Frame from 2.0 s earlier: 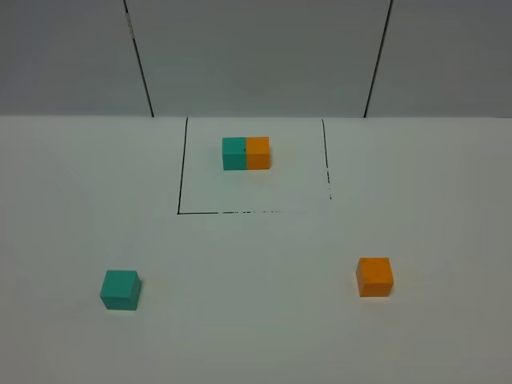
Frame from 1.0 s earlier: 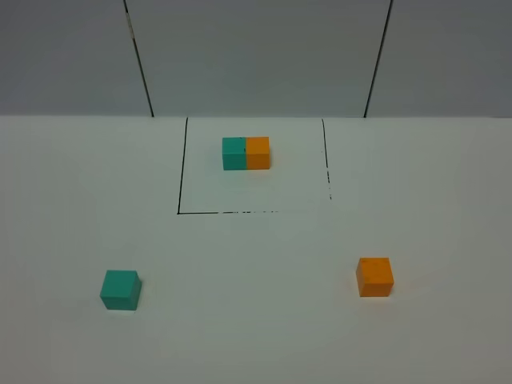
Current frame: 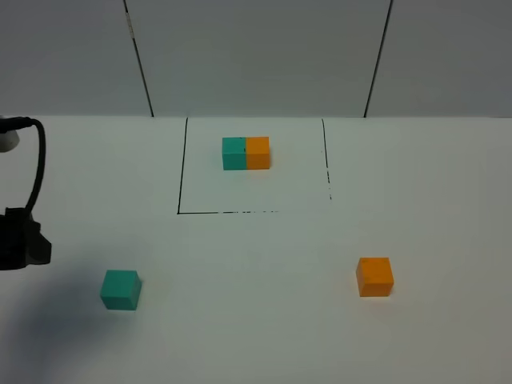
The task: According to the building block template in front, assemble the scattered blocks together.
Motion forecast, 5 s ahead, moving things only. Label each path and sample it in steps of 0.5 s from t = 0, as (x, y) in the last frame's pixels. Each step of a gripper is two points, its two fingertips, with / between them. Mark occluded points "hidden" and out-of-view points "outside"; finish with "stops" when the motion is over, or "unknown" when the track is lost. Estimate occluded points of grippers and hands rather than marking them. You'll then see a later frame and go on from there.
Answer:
teal cube: (121, 290) (121, 290) (121, 290) (121, 290) (121, 290) (122, 290) (123, 287) (151, 248) (203, 231) (233, 245) (242, 249)
left gripper: (0, 267)/(45, 262) (28, 261)/(99, 258) (62, 272)/(130, 271) (80, 292)/(143, 289) (91, 302)/(152, 300) (101, 302)/(145, 301) (105, 297)/(143, 299) (139, 244)/(165, 262) (200, 224)/(199, 261) (231, 235)/(228, 270) (239, 239)/(236, 274)

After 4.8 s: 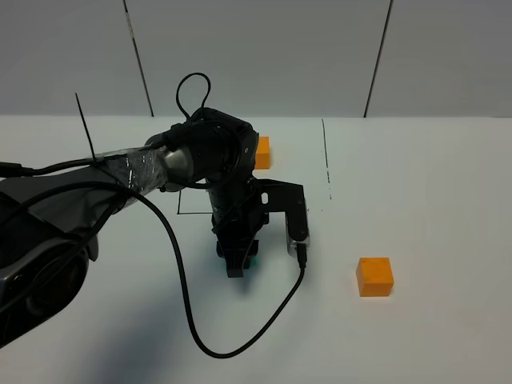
left gripper: (239, 238)/(236, 273) (240, 241)/(237, 275) (240, 236)/(239, 279) (239, 221)/(239, 275) (194, 190)/(223, 230) (0, 131)/(70, 142) outside outside outside outside outside

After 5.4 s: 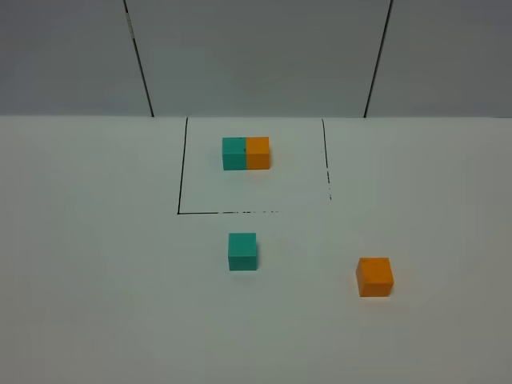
orange cube: (374, 277) (374, 277) (374, 277) (374, 277) (374, 277) (374, 277) (374, 277) (374, 277) (375, 277) (376, 277) (369, 268)
right gripper: outside outside outside outside outside (446, 290)/(501, 291) (372, 283)/(449, 279) (345, 285)/(418, 279) (345, 287)/(414, 284) (352, 292)/(407, 288) (352, 283)/(391, 273)

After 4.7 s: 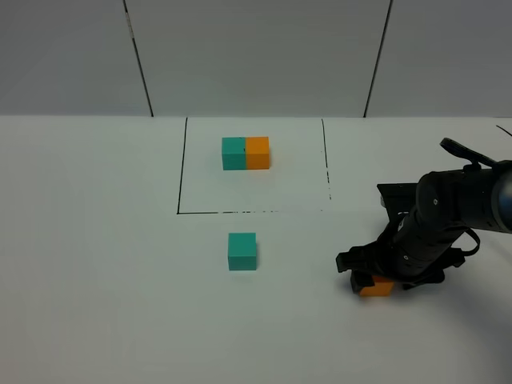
orange cube: (376, 277) (363, 261) (339, 233) (318, 229) (300, 240) (287, 247) (281, 250) (279, 251) (277, 252) (272, 251) (271, 250)
right gripper: (356, 291)/(402, 288) (348, 277)/(383, 262) (340, 260)/(351, 228) (331, 259)/(326, 222) (315, 268)/(308, 231) (303, 273)/(296, 238) (297, 277)/(290, 241) (295, 278)/(288, 242) (291, 280)/(285, 243) (286, 279)/(282, 242) (285, 278)/(281, 242)

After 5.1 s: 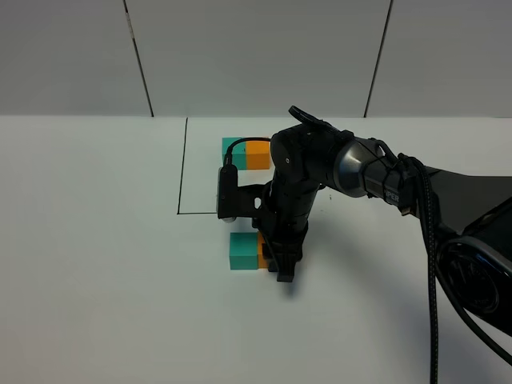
right gripper: (285, 278)/(281, 242) (270, 281)/(279, 228) (263, 239)/(293, 193) (381, 178)/(454, 157) outside outside outside outside outside outside outside

